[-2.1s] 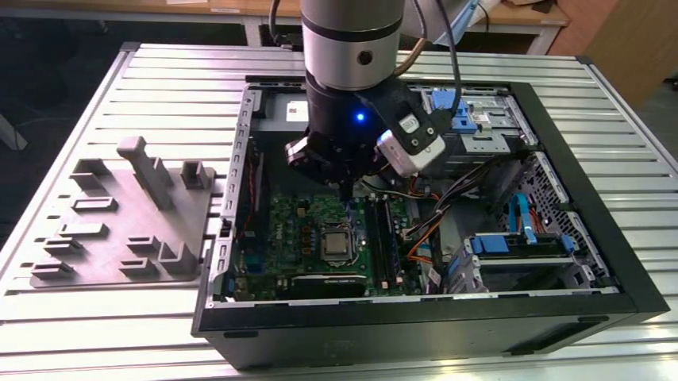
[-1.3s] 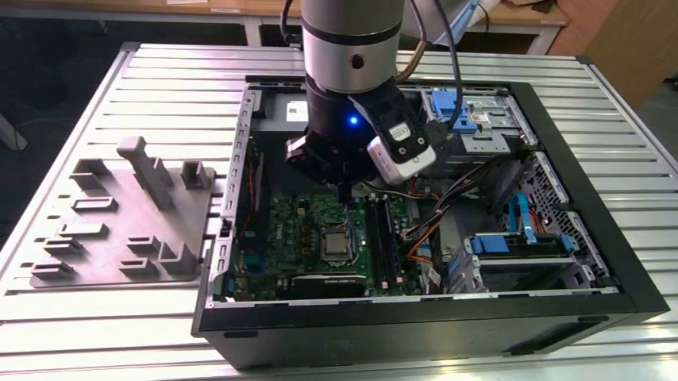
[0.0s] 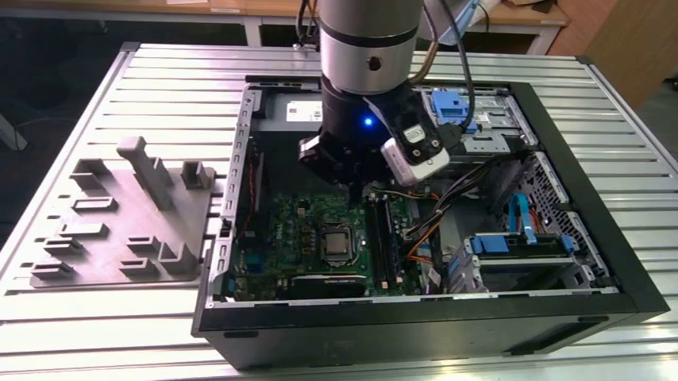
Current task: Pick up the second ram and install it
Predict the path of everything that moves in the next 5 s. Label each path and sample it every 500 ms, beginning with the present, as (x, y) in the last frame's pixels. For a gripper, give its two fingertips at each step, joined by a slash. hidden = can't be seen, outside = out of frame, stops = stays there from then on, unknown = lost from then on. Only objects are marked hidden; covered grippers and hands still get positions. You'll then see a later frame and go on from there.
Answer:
RAM stick: (355, 201) (370, 202) (373, 203) (376, 204) (378, 207) (379, 210) (378, 213) (379, 216) (380, 218) stops
gripper: (357, 202)/(356, 202) (368, 203)/(367, 203) (373, 203)/(372, 203) (374, 203)/(373, 204) (378, 205)/(377, 205) (378, 206)/(377, 207) (378, 209)/(377, 209) (378, 212)/(377, 212) (380, 213)/(379, 213) stops

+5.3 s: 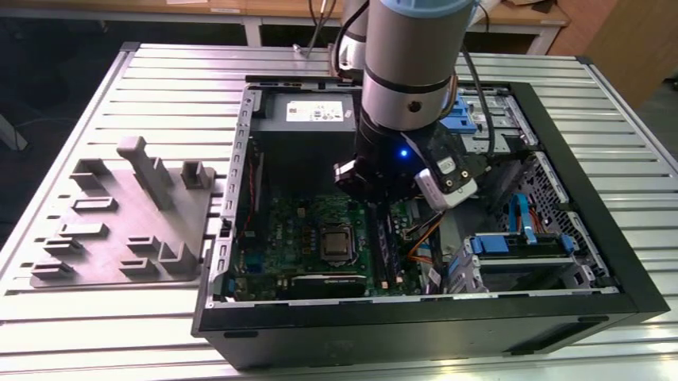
RAM stick: (382, 223) (382, 224) (382, 226) (382, 229) (382, 231) (382, 234) (381, 236) stops

